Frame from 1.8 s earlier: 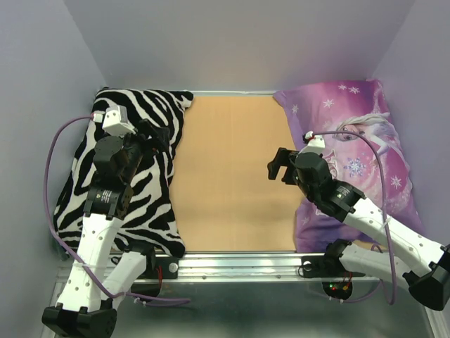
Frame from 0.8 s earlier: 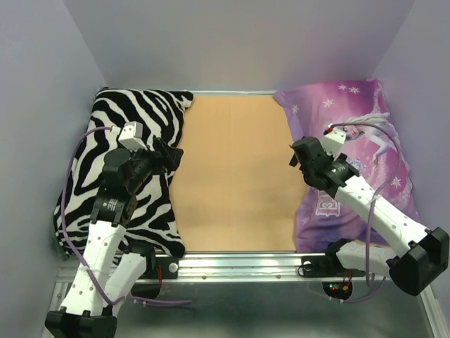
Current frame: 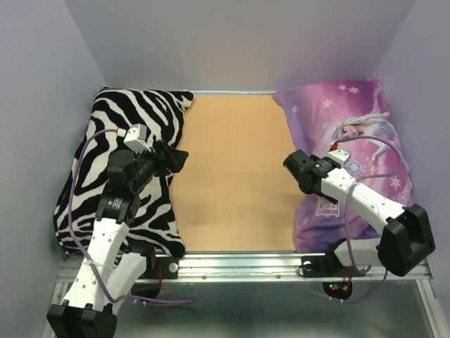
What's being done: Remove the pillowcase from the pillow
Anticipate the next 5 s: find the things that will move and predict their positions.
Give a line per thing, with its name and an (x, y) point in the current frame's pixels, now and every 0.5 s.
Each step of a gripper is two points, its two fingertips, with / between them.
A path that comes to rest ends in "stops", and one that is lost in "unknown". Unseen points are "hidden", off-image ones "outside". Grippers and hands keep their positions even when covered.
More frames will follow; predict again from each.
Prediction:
pink and purple pillowcase: (349, 166) (339, 156) (310, 151) (268, 151) (276, 157) (288, 163) (289, 163) (259, 149) (259, 141) (257, 143) (255, 144)
robot's left gripper: (167, 154)/(187, 152) (171, 152)/(187, 148) (185, 154)/(201, 148) (191, 148)/(206, 142) (209, 136)/(220, 135) (221, 119)/(229, 118) (228, 113)/(228, 113) (203, 104)/(203, 104) (235, 55)/(235, 55) (243, 100)/(257, 100) (252, 134)/(275, 143)
robot's right gripper: (317, 181)/(338, 194) (326, 185)/(326, 185) (276, 143)/(276, 143) (264, 135)/(264, 135) (294, 133)/(294, 133) (297, 135)/(297, 135) (299, 134)/(299, 134) (315, 130)/(315, 130) (300, 128)/(300, 128) (321, 130)/(323, 132) (307, 147)/(319, 157)

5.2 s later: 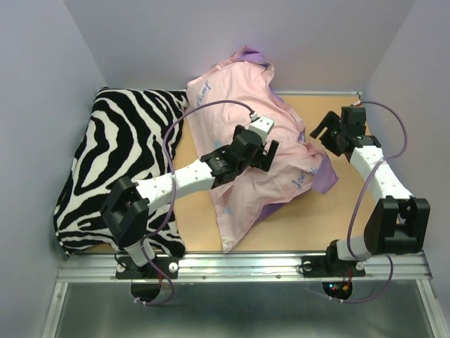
pink and purple pillowcase: (255, 145) (255, 145) (253, 144) (251, 143) (250, 142) (251, 142) (251, 142) (249, 142) stops
robot's left gripper: (248, 145)/(270, 155) (249, 145)/(249, 145) (255, 133)/(255, 133) (237, 117)/(237, 117) (229, 120)/(229, 120) (238, 124)/(238, 124) (238, 124)/(238, 124) (236, 122)/(236, 122) (251, 136)/(270, 142) (265, 154)/(285, 165) (273, 157)/(273, 157)
robot's right gripper: (312, 135)/(326, 146) (303, 127)/(319, 136) (269, 163)/(287, 166) (296, 169)/(296, 169) (291, 184)/(297, 186) (285, 155)/(301, 161) (301, 170)/(303, 170) (290, 186)/(290, 186) (278, 184)/(278, 184) stops

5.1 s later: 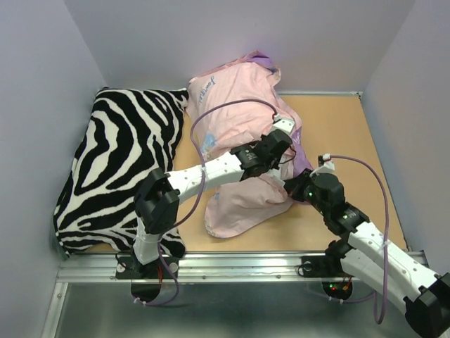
pink and purple pillowcase: (246, 141) (249, 139) (250, 136) (248, 131) (250, 129) (252, 126) (254, 123) (251, 122) (248, 124) (244, 132) (236, 136)
white pillow: (250, 142) (252, 140) (252, 138) (250, 135) (252, 133) (255, 130) (257, 127) (255, 126) (252, 129) (248, 136) (241, 140)
robot's left gripper: (272, 155)/(272, 155) (253, 136)/(253, 136) (243, 143)/(243, 143) (237, 146)/(237, 146) (242, 146)/(242, 146) (245, 149)/(245, 149) (252, 154)/(252, 154) (256, 161)/(256, 161) (261, 171)/(261, 171) (258, 187)/(258, 187) (246, 189)/(246, 189)
robot's right gripper: (282, 182)/(282, 182) (304, 160)/(304, 160) (311, 151)/(311, 151) (303, 137)/(303, 137) (309, 125)/(309, 125) (311, 117)/(311, 117) (310, 107)/(310, 107) (308, 103)/(308, 103) (309, 103)/(309, 103) (307, 132)/(307, 132) (296, 146)/(296, 146)

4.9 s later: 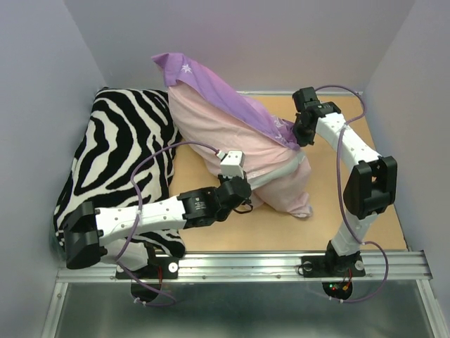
pink and purple pillowcase: (238, 135) (233, 138) (232, 141) (232, 143) (243, 146) (243, 154) (241, 153) (242, 151) (243, 151) (244, 151) (246, 143)
white pillow: (242, 139) (238, 142) (236, 144) (236, 146) (248, 142) (250, 146) (251, 145) (252, 142) (252, 143) (252, 143) (255, 138)
robot's left gripper: (248, 187)/(248, 187) (243, 193)/(243, 193) (240, 201)/(240, 201) (242, 201)/(242, 201) (247, 155)/(247, 155) (256, 152)/(256, 152) (263, 148)/(263, 148) (273, 144)/(273, 144) (280, 150)/(280, 150) (284, 159)/(294, 163) (268, 208)/(283, 213)
robot's right gripper: (298, 145)/(298, 145) (292, 151)/(292, 151) (290, 155)/(290, 155) (289, 156)/(289, 156) (296, 150)/(308, 160) (308, 136)/(323, 146) (304, 150)/(320, 157) (293, 171)/(307, 180) (284, 173)/(294, 179) (290, 173)/(290, 173) (295, 158)/(295, 158)

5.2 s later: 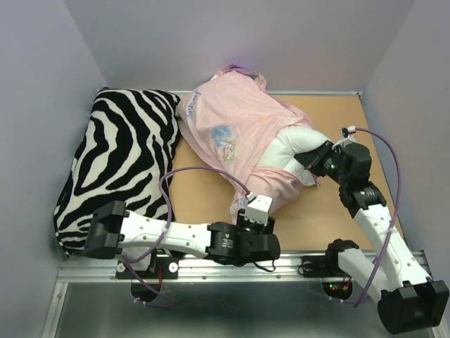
pink and purple pillowcase: (246, 139) (246, 139) (246, 139) (247, 135) (247, 126) (251, 128) (257, 134) (261, 136) (264, 141) stops
white pillow: (256, 137) (256, 137) (255, 132) (255, 124) (259, 117) (263, 121) (268, 129) (271, 136) (274, 145) stops
robot's left gripper: (252, 227)/(268, 232) (250, 217)/(271, 222) (259, 212)/(259, 212) (241, 222)/(241, 222) (239, 209)/(239, 209) (241, 204)/(245, 203) (247, 184)/(256, 185) (220, 132)/(235, 130) (232, 113)/(245, 112) (234, 119)/(251, 118) (238, 113)/(253, 112)
robot's right gripper: (295, 155)/(295, 155) (295, 156)/(295, 156) (296, 149)/(296, 149) (302, 104)/(302, 104) (303, 87)/(303, 87) (306, 92)/(306, 92) (314, 110)/(314, 110) (320, 136)/(320, 136) (316, 142)/(333, 152) (313, 146)/(331, 158) (308, 159)/(325, 170)

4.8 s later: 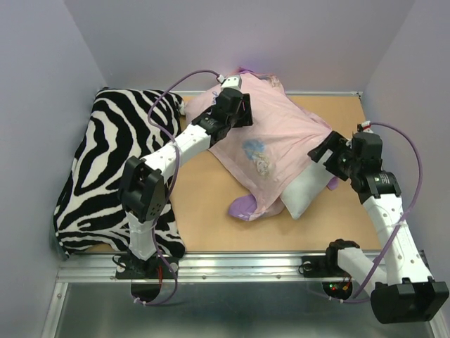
pink and purple pillowcase: (263, 141) (263, 141) (264, 141) (268, 138) (274, 137) (274, 137) (272, 136) (257, 131) (250, 119) (250, 126) (260, 137)
white pillow: (275, 146) (277, 147) (280, 146) (283, 140) (288, 134) (288, 133) (288, 132) (283, 123) (286, 109) (286, 119) (283, 130)
robot's left gripper: (235, 117)/(251, 116) (246, 111)/(247, 111) (235, 105)/(235, 105) (214, 103)/(224, 101) (188, 122)/(200, 116) (195, 122)/(206, 110) (199, 120)/(199, 120) (171, 105)/(171, 105) (154, 93)/(154, 93) (177, 88)/(177, 88) (211, 90)/(223, 88)
robot's right gripper: (308, 153)/(325, 165) (306, 165)/(323, 177) (303, 169)/(318, 182) (326, 157)/(326, 157) (335, 144)/(335, 144) (331, 143)/(331, 143) (331, 141)/(331, 141) (339, 110)/(339, 110) (354, 86)/(354, 86) (345, 96)/(345, 96) (306, 122)/(306, 123)

